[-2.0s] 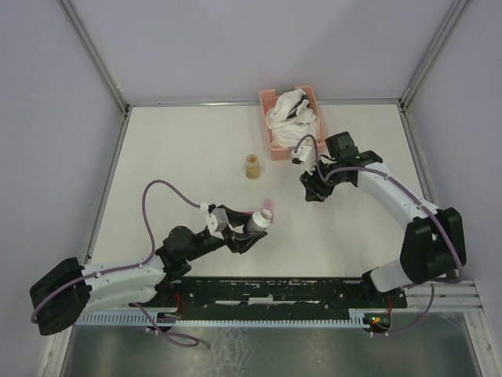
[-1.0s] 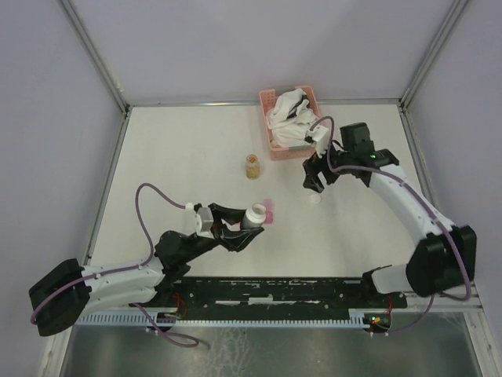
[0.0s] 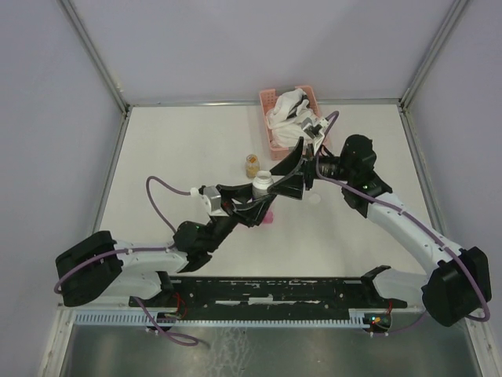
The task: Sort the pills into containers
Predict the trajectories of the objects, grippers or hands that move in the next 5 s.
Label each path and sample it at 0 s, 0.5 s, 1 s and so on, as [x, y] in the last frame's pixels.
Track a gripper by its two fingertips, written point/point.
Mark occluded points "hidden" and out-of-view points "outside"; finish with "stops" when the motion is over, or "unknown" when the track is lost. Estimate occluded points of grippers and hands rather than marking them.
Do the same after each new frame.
white pill bottle: [262, 185] [267, 185] [268, 183] [269, 186] [270, 191] [271, 193] [274, 197] [277, 204] [281, 210] [278, 205] [274, 199]
robot's left gripper: [264, 181]/[275, 192] [270, 182]/[281, 193] [270, 182]/[281, 192] [271, 184]/[282, 194] [266, 192]/[280, 205] [273, 198]/[286, 212] [272, 191]/[284, 205] [266, 201]/[278, 216] [279, 211]/[288, 228] [288, 215]/[292, 224] [285, 204]/[291, 217]
robot's right gripper: [268, 188]/[270, 171] [265, 194]/[266, 178] [264, 187]/[265, 179] [265, 190]/[266, 179] [270, 200]/[271, 187] [269, 201]/[270, 188] [268, 201]/[268, 188] [277, 212]/[274, 196] [279, 217]/[275, 202] [280, 219]/[276, 204] [275, 215]/[271, 196]

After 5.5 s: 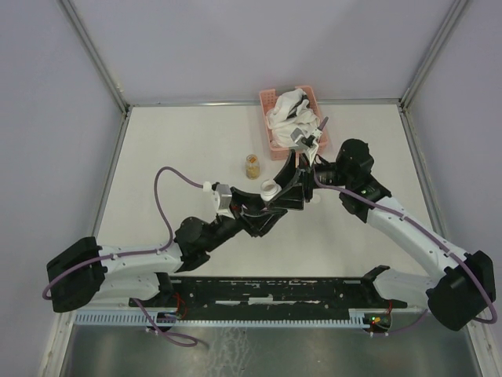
white pill bottle: [271, 194] [270, 193] [269, 192] [266, 201] [266, 201] [269, 204] [273, 210] [274, 208] [274, 197] [270, 186] [265, 180]
robot's left gripper: [279, 197]/[286, 209] [278, 194]/[285, 207] [279, 195]/[285, 206] [271, 206]/[277, 221] [263, 211]/[270, 228] [256, 206]/[267, 229] [266, 205]/[278, 227] [270, 213]/[277, 227] [275, 203]/[283, 217] [274, 192]/[283, 206] [271, 186]/[279, 198]
robot's right gripper: [267, 203]/[264, 189] [265, 202]/[262, 185] [264, 201]/[261, 187] [265, 210]/[260, 196] [265, 206]/[261, 192] [270, 215]/[266, 199] [274, 222]/[269, 206] [273, 221]/[269, 206] [269, 209]/[265, 194] [260, 196]/[258, 180] [259, 186]/[257, 170]

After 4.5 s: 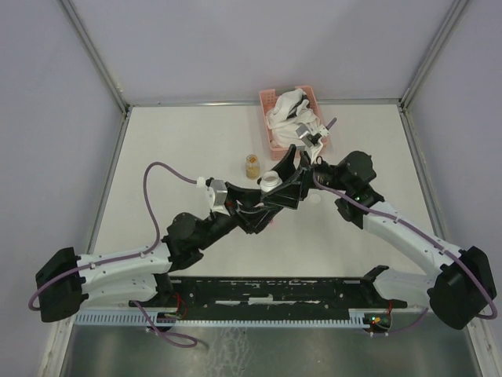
white pill bottle: [270, 185] [264, 180] [264, 180] [264, 179] [264, 180] [265, 180] [269, 180] [298, 137] [334, 91] [336, 112] [318, 169]
robot's left gripper: [275, 192]/[283, 205] [270, 186]/[279, 197] [270, 184]/[278, 196] [270, 185]/[278, 196] [270, 185]/[279, 197] [272, 186]/[280, 197] [266, 195]/[276, 212] [239, 208]/[248, 225] [235, 208]/[244, 225] [240, 211]/[250, 227] [218, 196]/[237, 207]
robot's right gripper: [260, 196]/[258, 179] [260, 186]/[257, 170] [257, 189]/[254, 175] [257, 189]/[255, 174] [257, 189]/[254, 173] [256, 189]/[254, 176] [259, 190]/[256, 176] [289, 125]/[292, 107] [344, 86]/[350, 66] [337, 80]/[341, 66] [309, 180]/[310, 163]

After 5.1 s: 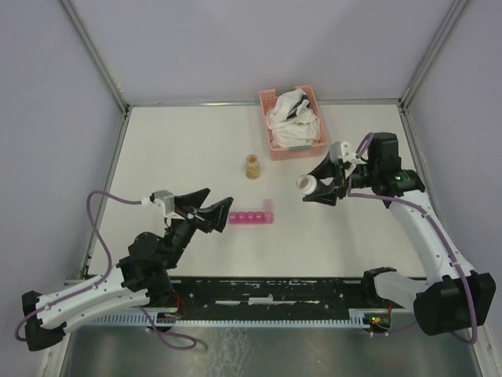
white pill bottle: [313, 186] [293, 206] [290, 207] [283, 209] [281, 212] stops
robot's left gripper: [210, 188]/[232, 196] [203, 175]/[225, 175] [192, 170]/[216, 169] [170, 183]/[197, 180] [165, 185]/[192, 182] stops
robot's right gripper: [303, 197]/[302, 179] [289, 217]/[287, 200] [286, 219]/[284, 204] [280, 219]/[279, 205] stops

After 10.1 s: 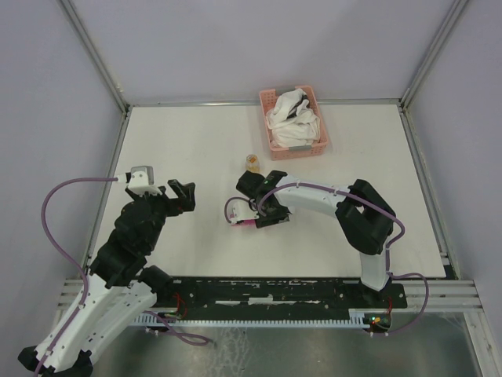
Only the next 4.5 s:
white pill bottle: [278, 214] [278, 214] [278, 214] [278, 214] [280, 212] [282, 210] [291, 201] [296, 189] [303, 174] [303, 174]
robot's left gripper: [166, 186]/[193, 183] [166, 186]/[192, 183] [166, 186]/[193, 183] [166, 186]/[192, 183] [166, 186]/[192, 183] [166, 186]/[193, 183] [174, 184]/[199, 185] [219, 188]/[236, 195] [256, 201]/[272, 211] [268, 181]/[286, 187]
robot's right gripper: [285, 218]/[281, 203] [285, 217]/[281, 203] [285, 217]/[281, 203] [285, 217]/[281, 203] [286, 218]/[283, 204] [286, 218]/[284, 203] [286, 213]/[287, 199] [291, 192]/[294, 182] [293, 178]/[296, 167] [293, 179]/[296, 167]

